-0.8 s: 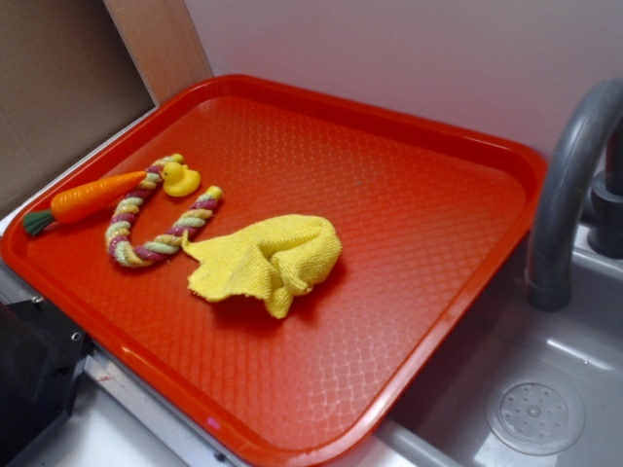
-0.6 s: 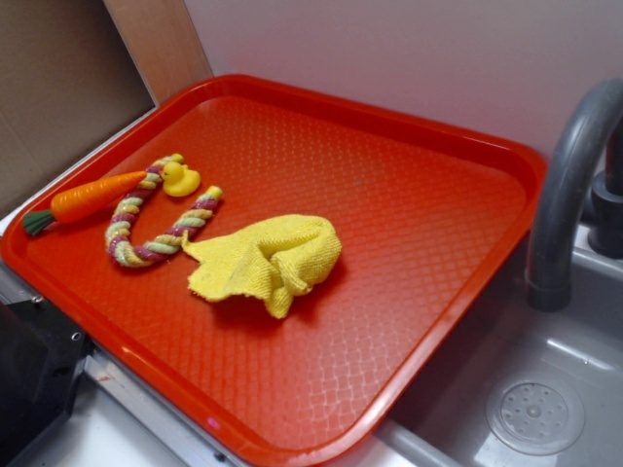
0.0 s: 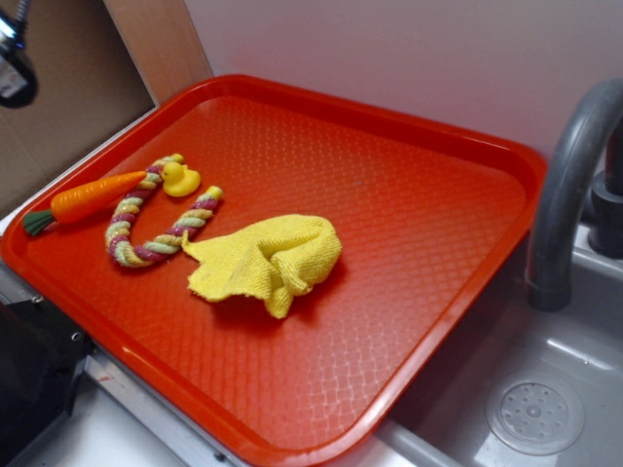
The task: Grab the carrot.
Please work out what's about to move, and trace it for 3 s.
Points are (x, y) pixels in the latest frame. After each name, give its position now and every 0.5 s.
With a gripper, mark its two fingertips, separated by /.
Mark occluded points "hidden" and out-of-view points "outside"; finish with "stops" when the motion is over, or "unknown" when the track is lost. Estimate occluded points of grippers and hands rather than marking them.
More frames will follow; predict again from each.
orange toy carrot: (86, 199) (86, 199) (86, 199) (84, 201) (79, 208) (68, 160) (61, 131)
robot's right gripper: (17, 44)/(36, 74) (95, 80)/(101, 115) (88, 127)/(86, 168) (94, 164)/(94, 206) (102, 194)/(95, 233) (96, 187)/(93, 218) (67, 78)/(96, 110)

